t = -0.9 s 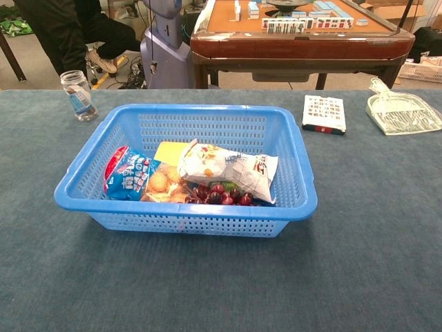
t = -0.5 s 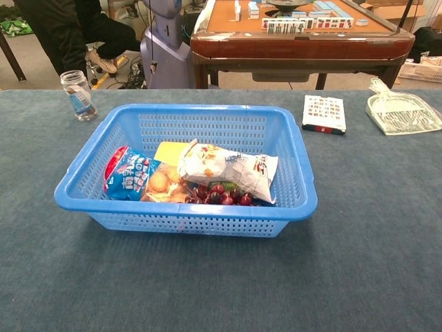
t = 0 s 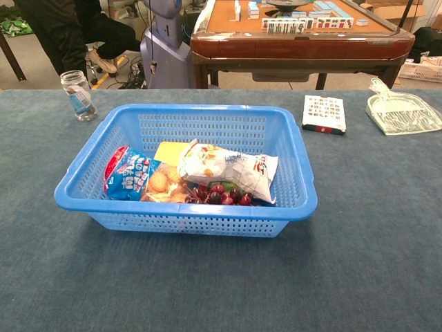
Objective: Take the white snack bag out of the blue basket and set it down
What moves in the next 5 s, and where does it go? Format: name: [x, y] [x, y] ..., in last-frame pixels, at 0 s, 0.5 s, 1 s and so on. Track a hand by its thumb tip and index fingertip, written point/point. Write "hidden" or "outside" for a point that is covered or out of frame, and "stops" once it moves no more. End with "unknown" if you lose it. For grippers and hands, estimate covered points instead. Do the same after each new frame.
white snack bag: [229, 172] [229, 172] [229, 172] [229, 172] [230, 172] [232, 168] [251, 112] [321, 75] [343, 117] [331, 147] [331, 147]
five-fingered robot hand: outside [403, 124]/[339, 33] [336, 133]/[276, 55] [257, 154]/[203, 93] [232, 174]/[184, 124] [220, 168]/[193, 139] [237, 96]/[228, 76] [311, 55]/[305, 34] [353, 90]/[337, 65] [374, 111]/[347, 61] outside

